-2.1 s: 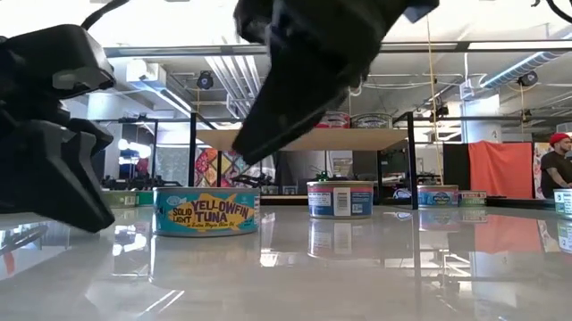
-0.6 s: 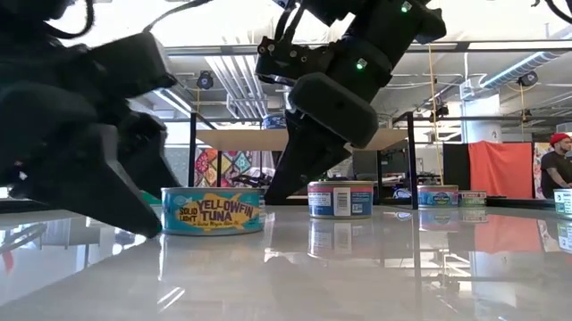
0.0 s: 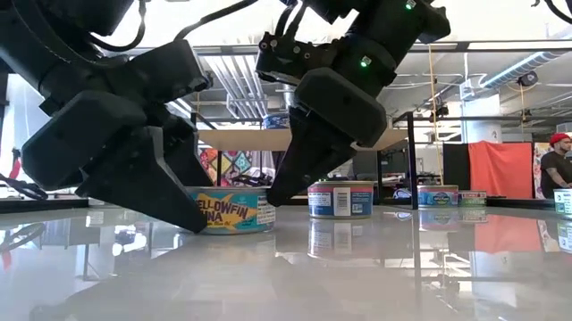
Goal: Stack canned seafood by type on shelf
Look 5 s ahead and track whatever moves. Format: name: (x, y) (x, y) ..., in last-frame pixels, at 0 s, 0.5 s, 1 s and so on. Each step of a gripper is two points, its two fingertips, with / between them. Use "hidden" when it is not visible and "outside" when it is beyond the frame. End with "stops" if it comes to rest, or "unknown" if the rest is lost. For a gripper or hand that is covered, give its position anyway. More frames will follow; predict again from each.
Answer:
turquoise yellowfin tuna can: (227, 210) (243, 212) (230, 177) (207, 91) (228, 92) (237, 115) (238, 121) (241, 122) stops
robot's left gripper: (223, 201)/(206, 223) (243, 205)/(231, 227) (221, 172)/(204, 179) (203, 96)/(198, 95) (221, 93)/(223, 94) (230, 114)/(233, 117) (228, 116)/(229, 116) (231, 98)/(233, 101) (234, 115)/(240, 120) (240, 106)/(244, 107) (220, 61)/(212, 49)
robot's right gripper: (267, 200)/(275, 186) (273, 205)/(277, 189) (286, 162)/(288, 157) (304, 60)/(310, 73) (335, 69)/(334, 78) (360, 73)/(352, 74) (309, 62)/(312, 61) (285, 82)/(298, 74) (321, 85)/(333, 65) (342, 74)/(357, 58) (328, 62)/(336, 63)

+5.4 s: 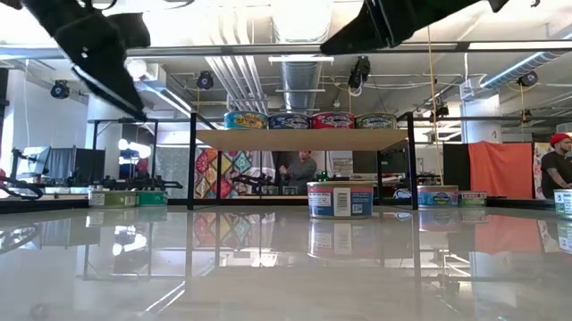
robot's left gripper: (146, 120)/(143, 109) (169, 141)/(163, 133) (142, 141)/(116, 111) outside outside (88, 95)/(97, 109) (78, 132)/(84, 143) (92, 137)/(93, 138) (151, 142)/(151, 142) (157, 169)/(157, 169) (158, 185)/(158, 185)
robot's right gripper: (320, 52)/(324, 54) (332, 116)/(328, 98) (376, 131)/(361, 119) (393, 126)/(361, 113) (524, 101)/(482, 94) (490, 137)/(485, 114) (432, 140)/(426, 140) (422, 132)/(418, 134) (402, 115)/(400, 115) (409, 109)/(405, 110) (424, 67)/(421, 72)

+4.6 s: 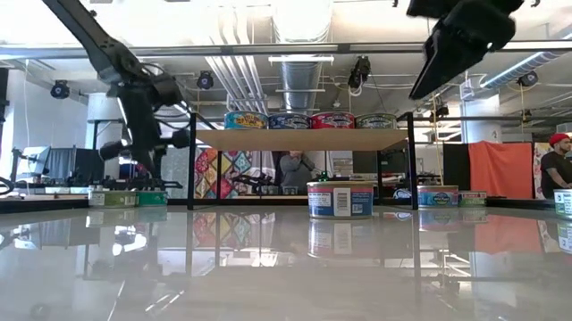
turquoise yellowfin tuna can: hidden hidden hidden hidden hidden hidden hidden hidden (496, 221) (414, 221) (278, 220)
robot's left gripper: (158, 177)/(158, 177) (158, 185)/(158, 185) (146, 182)/(146, 182) (159, 151)/(159, 151) (172, 105)/(172, 105) (141, 64)/(141, 64) (54, 105)/(54, 105) (81, 156)/(57, 150) (216, 175)/(163, 152) (229, 196)/(177, 191) (217, 220)/(171, 230)
robot's right gripper: (415, 100)/(412, 100) (424, 65)/(421, 71) (428, 66)/(424, 72) outside outside outside outside outside outside/(534, 165) outside/(525, 170) (359, 204)/(343, 182)

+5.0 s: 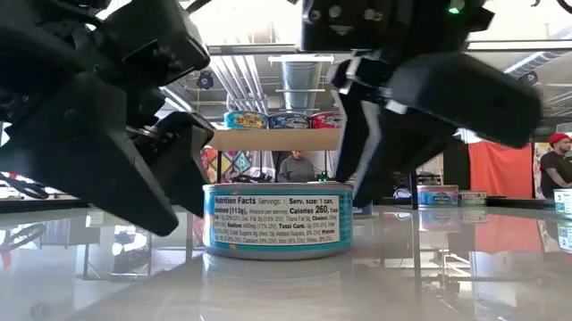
turquoise yellowfin tuna can: (278, 220) (258, 219) (252, 223) (260, 220) (262, 220) (251, 223) (242, 225) (249, 225) (263, 225) (257, 154) (242, 73)
robot's left gripper: (217, 220)/(171, 230) (173, 214)/(63, 200) (152, 217)/(74, 226) (215, 236)/(162, 269) (204, 221)/(156, 253) (232, 205)/(181, 234) (234, 223)/(183, 257) (242, 222)/(212, 234) (274, 224)/(265, 247) (246, 179)/(234, 193) (239, 68)/(232, 61)
robot's right gripper: (359, 204)/(343, 182) (302, 201)/(293, 180) (382, 207)/(357, 188) (349, 245)/(335, 218) (343, 243)/(330, 215) (334, 236)/(321, 206) (356, 234)/(338, 206) (314, 208)/(307, 191) (313, 212)/(305, 194) (353, 163)/(336, 156) (301, 64)/(303, 60)

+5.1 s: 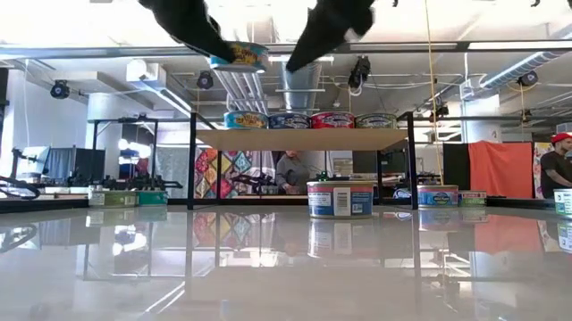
turquoise yellowfin tuna can: (239, 57) (239, 79) (245, 104) hidden hidden hidden hidden hidden hidden hidden hidden
robot's left gripper: (240, 66)/(235, 61) (236, 82)/(235, 76) (239, 109)/(240, 106) (244, 125)/(245, 123) (243, 125)/(244, 122) (246, 127)/(246, 124) (234, 110)/(234, 109) (235, 88)/(229, 76) (245, 99)/(246, 92) (248, 120)/(249, 120) (243, 102)/(243, 102)
robot's right gripper: (290, 72)/(293, 66) (253, 64)/(259, 62) (250, 79)/(251, 79) (253, 123)/(253, 123) (248, 107)/(248, 107) (241, 115)/(241, 115) (243, 107)/(243, 107) (260, 72)/(260, 72) (271, 42)/(271, 43) (291, 46)/(291, 46) (304, 4)/(304, 4)

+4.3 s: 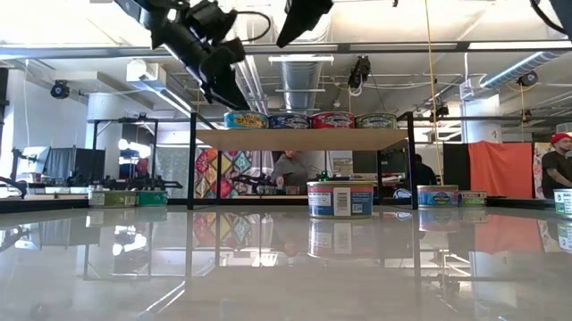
green skipjack tuna can: hidden hidden hidden hidden hidden hidden hidden hidden hidden (4, 218) (34, 217)
robot's left gripper: (249, 113)/(249, 111) (245, 119)/(245, 119) (234, 28)/(234, 28) outside outside outside outside outside outside outside outside
robot's right gripper: (280, 45)/(280, 45) (298, 25)/(298, 25) outside outside outside outside outside (241, 8)/(241, 9) (236, 14)/(237, 15) (240, 1)/(241, 2) outside

